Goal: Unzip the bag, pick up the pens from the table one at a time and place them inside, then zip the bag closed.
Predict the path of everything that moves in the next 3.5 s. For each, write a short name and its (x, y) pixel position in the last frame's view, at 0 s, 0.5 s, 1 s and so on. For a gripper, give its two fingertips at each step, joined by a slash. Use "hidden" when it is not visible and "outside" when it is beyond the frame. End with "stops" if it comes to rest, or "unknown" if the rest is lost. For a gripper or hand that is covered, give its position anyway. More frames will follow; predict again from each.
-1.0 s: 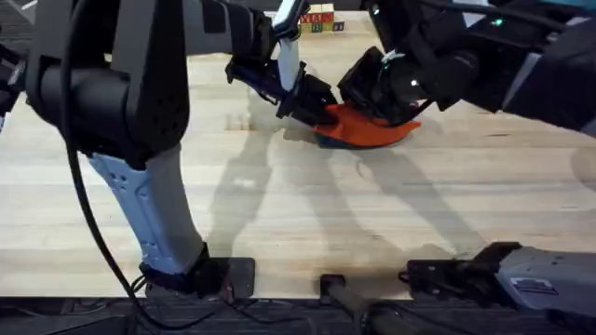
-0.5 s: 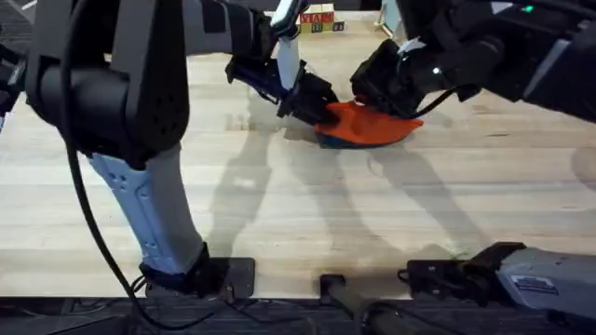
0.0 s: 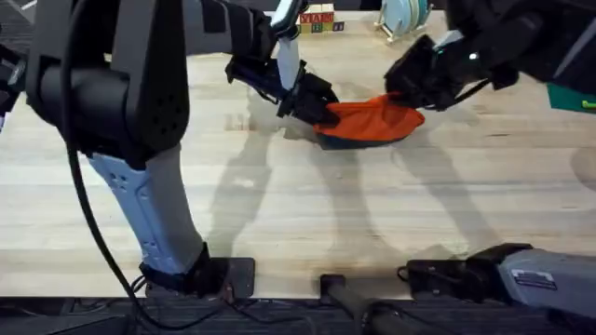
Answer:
robot's left gripper: (340, 116)/(340, 116) (342, 116)/(342, 116) (343, 116)/(343, 117) (344, 115)/(344, 116) (344, 115)/(344, 115) (336, 113)/(336, 113) (341, 96)/(334, 128) (338, 97)/(332, 129)
robot's right gripper: (394, 90)/(394, 90) (433, 85)/(434, 85) (444, 102)/(444, 102) (437, 119)/(437, 119) (439, 118)/(439, 118) (444, 64)/(485, 91) (431, 67)/(475, 79) (430, 68)/(475, 78)

